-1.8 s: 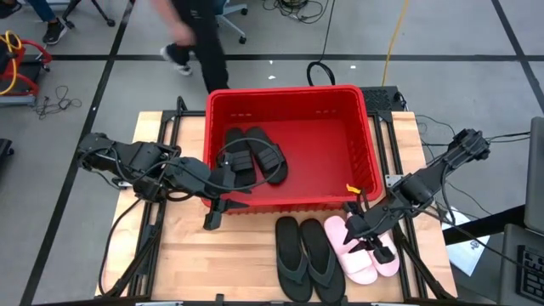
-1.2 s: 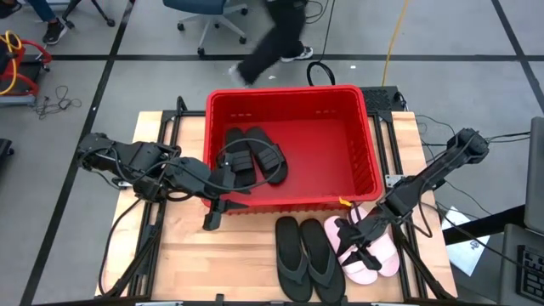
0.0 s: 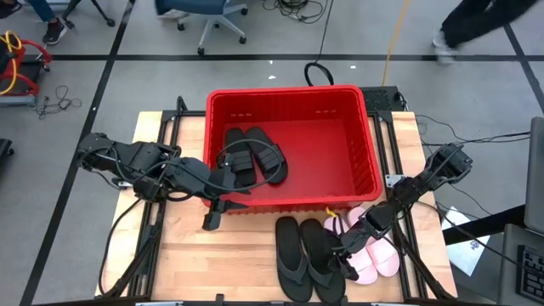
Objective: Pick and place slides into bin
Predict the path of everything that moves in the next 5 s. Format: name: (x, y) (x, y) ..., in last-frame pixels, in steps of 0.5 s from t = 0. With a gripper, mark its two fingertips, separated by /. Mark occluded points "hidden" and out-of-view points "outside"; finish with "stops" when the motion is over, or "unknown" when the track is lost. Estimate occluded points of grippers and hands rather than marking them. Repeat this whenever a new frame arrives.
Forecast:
black flip-flop: (323, 261) (323, 261) (323, 261) (323, 261) (323, 263) (324, 264) (323, 262) (322, 256) (323, 242) (323, 200) (321, 151)
robot's right gripper: (323, 274)/(319, 267) (322, 274)/(319, 266) (320, 272)/(317, 265) (319, 279)/(316, 271) (319, 282)/(317, 276) (319, 279)/(318, 278) (324, 274)/(324, 274) (328, 265)/(328, 265) (326, 241)/(326, 241) (328, 206)/(328, 206) (321, 163)/(321, 163)

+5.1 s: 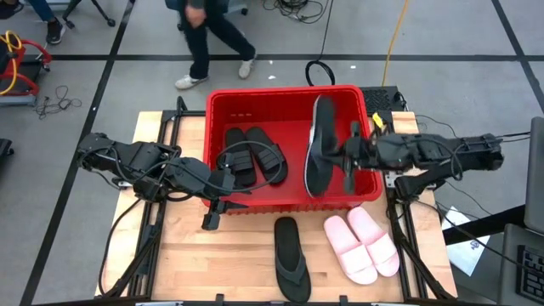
black flip-flop: (320, 146) (322, 135) (321, 136) (322, 133) (321, 135) (320, 146) (319, 153) (319, 155) stops
robot's right gripper: (320, 154)/(320, 154) (319, 136)/(319, 136) (315, 138)/(315, 138) (313, 142)/(313, 142) (315, 149)/(315, 149) (313, 157)/(313, 157) (314, 157)/(314, 157) (313, 158)/(313, 158) (313, 159)/(314, 157) (312, 161)/(315, 155) (315, 152)/(318, 145)

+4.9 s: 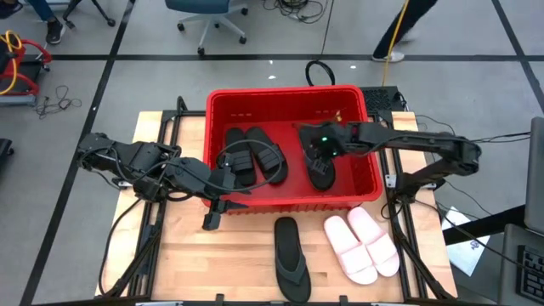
black flip-flop: (292, 259) (292, 259) (292, 259) (292, 259) (292, 259) (292, 259) (288, 259) (285, 264) (281, 269) (278, 269) (271, 237)
robot's left gripper: (251, 195)/(248, 207) (254, 198)/(251, 210) (266, 228)/(264, 239) (283, 258)/(281, 268) (284, 264)/(283, 274) (284, 262)/(282, 272) (280, 269)/(279, 278) (279, 274)/(278, 281) (280, 281)/(280, 282) (281, 283)/(281, 284) (270, 248)/(270, 248)
robot's right gripper: (312, 155)/(316, 148) (326, 160)/(327, 152) (338, 192)/(336, 188) (351, 207)/(351, 207) (358, 216)/(358, 215) stops

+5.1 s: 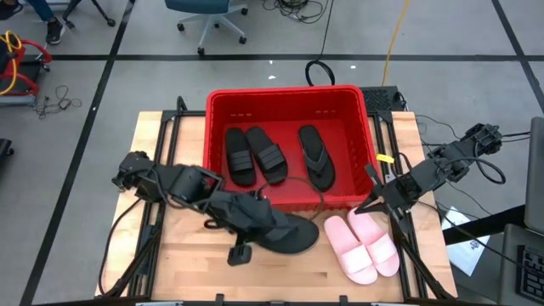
black flip-flop: (269, 229) (268, 181) (274, 159) (280, 138) (288, 143) (293, 151) (294, 155) (296, 155) (300, 154) stops
robot's left gripper: (269, 241)/(269, 241) (270, 192)/(270, 192) (268, 153)/(268, 153) (275, 140)/(275, 140) (282, 148)/(282, 148) (285, 155)/(285, 155) (286, 160)/(286, 160) (291, 160)/(291, 160) (298, 154)/(298, 154) (291, 158)/(291, 158) (294, 162)/(294, 162)
robot's right gripper: (356, 212)/(356, 212) (351, 202)/(351, 202) (343, 180)/(343, 180) (340, 151)/(340, 151) (341, 137)/(341, 137) stops

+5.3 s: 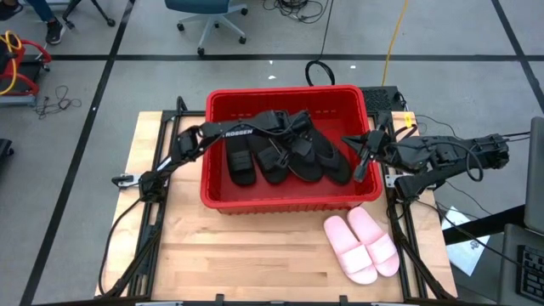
robot's left gripper: (300, 153)/(300, 153) (301, 147)/(301, 147) (302, 161)/(302, 161) (302, 158)/(302, 158) (304, 153)/(303, 154) (306, 147)/(302, 153) (303, 148)/(300, 154) (298, 139)/(297, 147) (288, 150)/(288, 160) (283, 186)/(282, 196) (275, 210)/(273, 220)
robot's right gripper: (341, 137)/(341, 137) (342, 136)/(342, 136) (342, 136)/(342, 136) (341, 136)/(341, 136) (341, 136)/(341, 136) (341, 136)/(341, 136) (342, 135)/(342, 135) (348, 146)/(348, 146) (359, 201)/(359, 201) (384, 244)/(384, 244) (386, 255)/(386, 255)

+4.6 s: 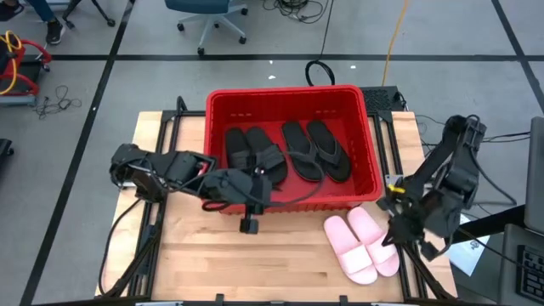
pink slide: (374, 241) (374, 241) (374, 241) (374, 241) (374, 244) (378, 252) (382, 260) (382, 263) (381, 268) (381, 271) (362, 234)
robot's left gripper: (282, 192)/(281, 202) (274, 213)/(272, 223) (273, 216)/(271, 227) stops
robot's right gripper: (384, 247)/(384, 247) (385, 257)/(385, 257) (386, 261)/(385, 260) (387, 249)/(383, 243) (382, 244)/(379, 239) (385, 258)/(382, 253) (387, 269)/(384, 264) (383, 273)/(383, 272) (385, 276)/(385, 276) (389, 279)/(389, 279) (374, 247)/(374, 247)

